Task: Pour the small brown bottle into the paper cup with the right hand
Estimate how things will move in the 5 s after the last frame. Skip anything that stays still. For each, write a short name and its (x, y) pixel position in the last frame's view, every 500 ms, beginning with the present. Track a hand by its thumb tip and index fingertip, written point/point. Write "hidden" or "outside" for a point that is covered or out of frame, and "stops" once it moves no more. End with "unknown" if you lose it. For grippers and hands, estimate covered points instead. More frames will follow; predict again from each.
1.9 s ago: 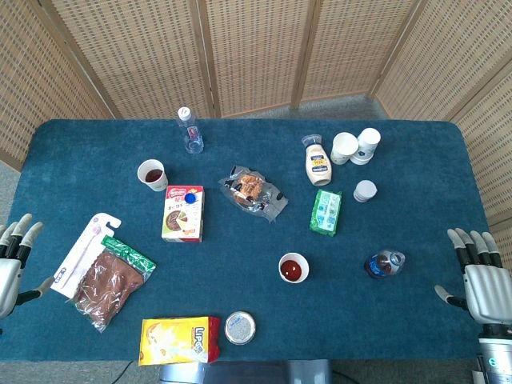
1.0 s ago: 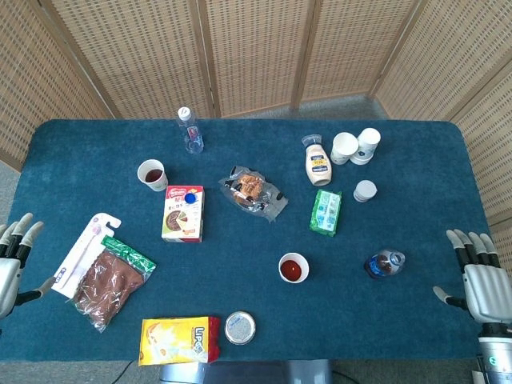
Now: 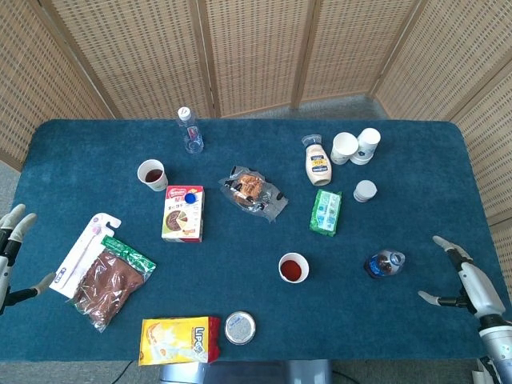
left robot hand: (54, 274)/(36, 214) (55, 272)/(37, 214) (58, 272)/(41, 214) (64, 270)/(47, 213) (62, 270)/(45, 211) (60, 268)/(44, 209) (58, 267)/(41, 208) stops
right robot hand: (419, 292)/(434, 237) (407, 287)/(418, 233) (398, 284)/(406, 233) (395, 280)/(407, 231) (389, 278)/(403, 232) (382, 277)/(398, 232) (374, 276)/(391, 232) (372, 270)/(388, 231) (377, 263)/(378, 239) (378, 261)/(376, 248) (366, 263)/(366, 250)

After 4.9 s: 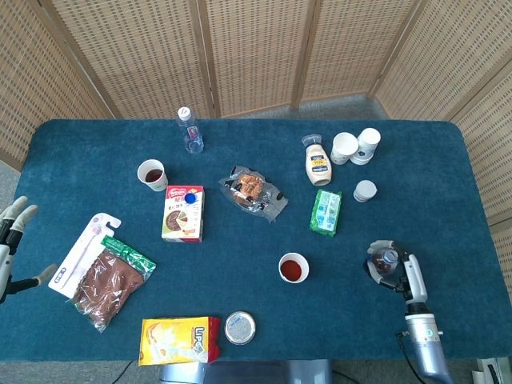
small cola bottle with blue label: (382, 262) (369, 258) (357, 259) (348, 259) (339, 263) (332, 261) (329, 260) (327, 258) (327, 256) stops
right robot hand: (369, 262)/(369, 250) (355, 264)/(354, 246) (345, 266)/(343, 247) (336, 266)/(334, 247) (328, 272)/(324, 250) (323, 271)/(318, 249) (321, 269)/(315, 247) (319, 266)/(313, 246) (319, 261)/(314, 242) (315, 262)/(311, 243) (315, 260)/(311, 242)

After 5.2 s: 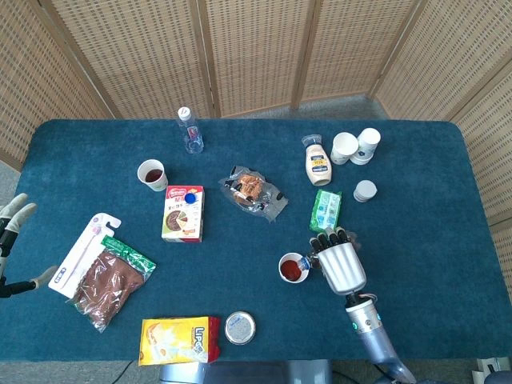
small cola bottle with blue label: (330, 252) (330, 251) (331, 250) (332, 248) (332, 247) (331, 252) (334, 246) (364, 237) (392, 232) (412, 234) (419, 236)
left robot hand: (56, 266)/(36, 205) (56, 266)/(36, 205) (57, 267)/(36, 205) (58, 267)/(37, 205) (58, 268)/(38, 206) (60, 269)/(41, 206) (61, 270)/(42, 207) (63, 270)/(46, 209) (66, 271)/(50, 210) stops
right robot hand: (315, 259)/(311, 241) (314, 258)/(310, 241) (314, 258)/(310, 241) (314, 257)/(310, 240) (314, 257)/(310, 240) (320, 260)/(314, 239) (326, 257)/(322, 233) (351, 241)/(353, 221) (377, 233)/(381, 218) (397, 232)/(401, 220) (409, 230)/(410, 222)

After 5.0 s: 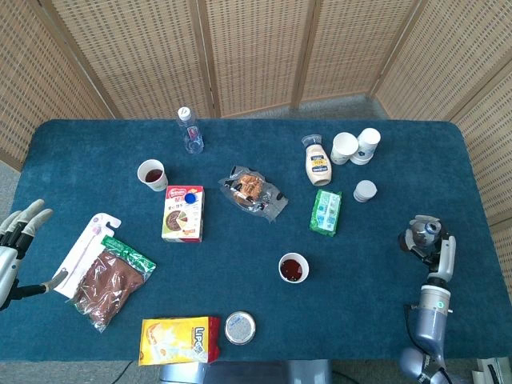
right robot hand: (409, 230)/(410, 222) (413, 231)/(414, 223) (413, 232)/(414, 224) (412, 234)/(420, 218) (410, 235)/(430, 214) (407, 237)/(432, 212) (396, 242)/(430, 212) (398, 241)/(433, 210) (398, 242)/(434, 206) (406, 244)/(445, 205) (417, 247)/(459, 204)

